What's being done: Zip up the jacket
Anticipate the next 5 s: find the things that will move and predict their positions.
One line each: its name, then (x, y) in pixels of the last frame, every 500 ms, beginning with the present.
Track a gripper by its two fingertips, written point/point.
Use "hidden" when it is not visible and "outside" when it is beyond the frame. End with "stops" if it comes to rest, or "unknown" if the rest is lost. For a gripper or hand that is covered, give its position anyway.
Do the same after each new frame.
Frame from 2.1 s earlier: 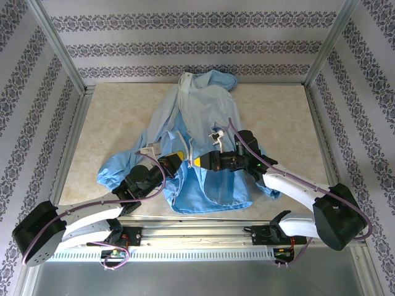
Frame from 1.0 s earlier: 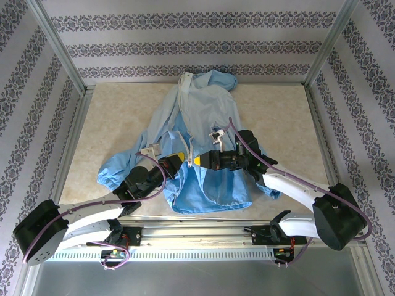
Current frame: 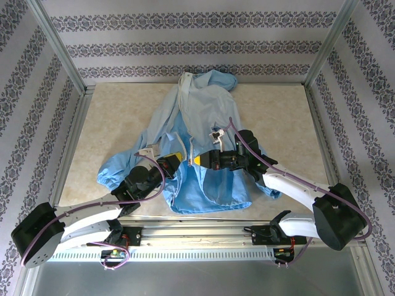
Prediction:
zipper slider: (190, 162) (190, 162) (190, 162) (189, 161) (189, 161) (189, 160) (190, 159) (193, 162) (197, 169) (196, 172) (196, 173)
robot's left gripper: (179, 154)/(179, 154) (180, 149)/(180, 149) (181, 151)/(181, 151) (181, 151)/(181, 151) (182, 151)/(182, 151) (182, 151)/(182, 151) (182, 152)/(182, 152) (185, 154)/(185, 154) (178, 180)/(178, 180) (169, 179)/(175, 179) (174, 183)/(181, 182)
robot's right gripper: (195, 161)/(195, 161) (194, 160)/(195, 160) (194, 160)/(194, 160) (194, 160)/(194, 160) (194, 160)/(194, 160) (194, 159)/(194, 159) (194, 158)/(194, 158) (195, 158)/(196, 158) (200, 171)/(200, 172) stops

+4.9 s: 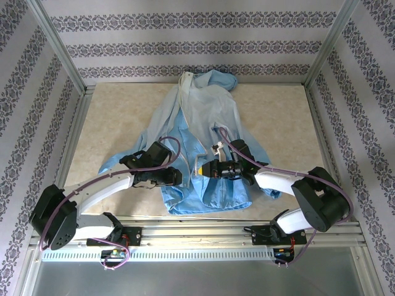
zipper slider: (196, 173) (196, 173) (199, 174) (203, 175) (202, 174) (197, 168) (193, 160) stops
robot's left gripper: (173, 182)/(180, 181) (177, 186)/(186, 186) (183, 183)/(190, 182) (187, 183)/(190, 183) (184, 172)/(184, 172) (184, 173)/(184, 173) (184, 159)/(184, 159) (182, 151)/(182, 151) stops
robot's right gripper: (199, 172)/(199, 172) (199, 171)/(200, 171) (201, 174)/(201, 174) (209, 176)/(209, 176) (206, 171)/(206, 171) (200, 173)/(201, 173) (196, 158)/(196, 158) stops

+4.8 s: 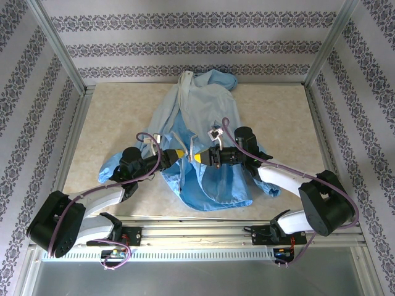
zipper slider: (191, 158) (191, 158) (191, 159) (191, 159) (191, 159) (191, 159) (195, 164) (199, 169) (198, 166) (196, 159) (194, 153)
robot's left gripper: (182, 153)/(182, 153) (184, 154)/(184, 154) (183, 156)/(183, 156) (183, 157)/(183, 157) (183, 156)/(183, 156) (184, 155)/(184, 155) (190, 163)/(190, 163) (191, 170)/(191, 170) (191, 168)/(191, 168) (189, 150)/(189, 150) (186, 154)/(186, 154)
robot's right gripper: (195, 157)/(195, 157) (195, 158)/(195, 158) (195, 158)/(195, 158) (195, 158)/(195, 158) (195, 158)/(195, 158) (195, 159)/(195, 158) (195, 162)/(197, 161) (201, 169)/(206, 169) (201, 171)/(201, 171) (198, 156)/(198, 155) (197, 151)/(197, 151)

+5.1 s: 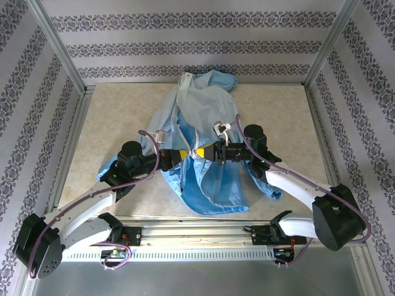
zipper slider: (194, 153) (193, 155) (193, 155) (192, 155) (192, 154) (192, 155) (189, 164) (186, 174) (184, 181) (183, 183) hidden
robot's left gripper: (185, 153)/(185, 153) (185, 150)/(185, 150) (185, 151)/(185, 151) (185, 151)/(185, 151) (186, 152)/(186, 152) (187, 157)/(187, 157) (185, 164)/(185, 164) (182, 180)/(182, 180) (179, 181)/(179, 181) (177, 183)/(177, 183) (176, 185)/(176, 185)
robot's right gripper: (197, 151)/(197, 151) (195, 154)/(195, 153) (195, 153)/(195, 153) (195, 153)/(195, 153) (195, 152)/(195, 152) (195, 153)/(195, 152) (192, 157)/(193, 157) (190, 162)/(193, 160) (197, 165)/(203, 158) (188, 195)/(192, 180) (187, 191)/(188, 185)

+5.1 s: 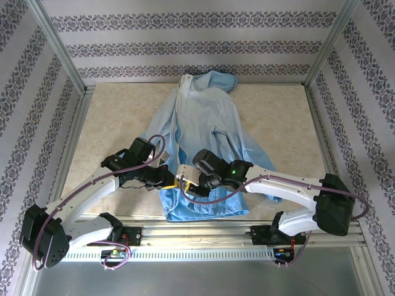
robot's right gripper: (187, 189)/(188, 185) (183, 191)/(186, 179) (178, 192)/(180, 180) (181, 189)/(182, 183) (180, 192)/(181, 185) (179, 195)/(181, 185) (179, 192)/(180, 186) (180, 191)/(181, 187) (181, 189)/(182, 185) (182, 184)/(182, 184) (183, 183)/(183, 183)

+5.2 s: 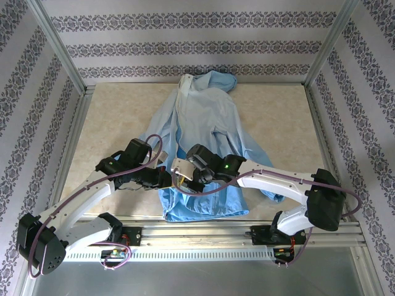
blue and grey jacket: (194, 152) (194, 152) (194, 152) (194, 152) (194, 152) (192, 152) (194, 146) (197, 144) (196, 147) (193, 142) (193, 133)
robot's left gripper: (174, 185)/(174, 185) (168, 183)/(174, 183) (170, 185)/(176, 184) (170, 176)/(170, 176) (161, 179)/(161, 179) (148, 164)/(148, 164) (153, 128)/(153, 128) (163, 98)/(163, 98) (140, 146)/(140, 146) (129, 154)/(129, 154) (127, 112)/(127, 112)
robot's right gripper: (184, 182)/(184, 182) (184, 183)/(184, 183) (178, 182)/(178, 182) (175, 171)/(175, 171) (171, 160)/(171, 160) (178, 132)/(178, 132) (200, 109)/(200, 109) (221, 89)/(221, 89) (190, 115)/(190, 115) (192, 94)/(192, 94) (232, 58)/(232, 58)

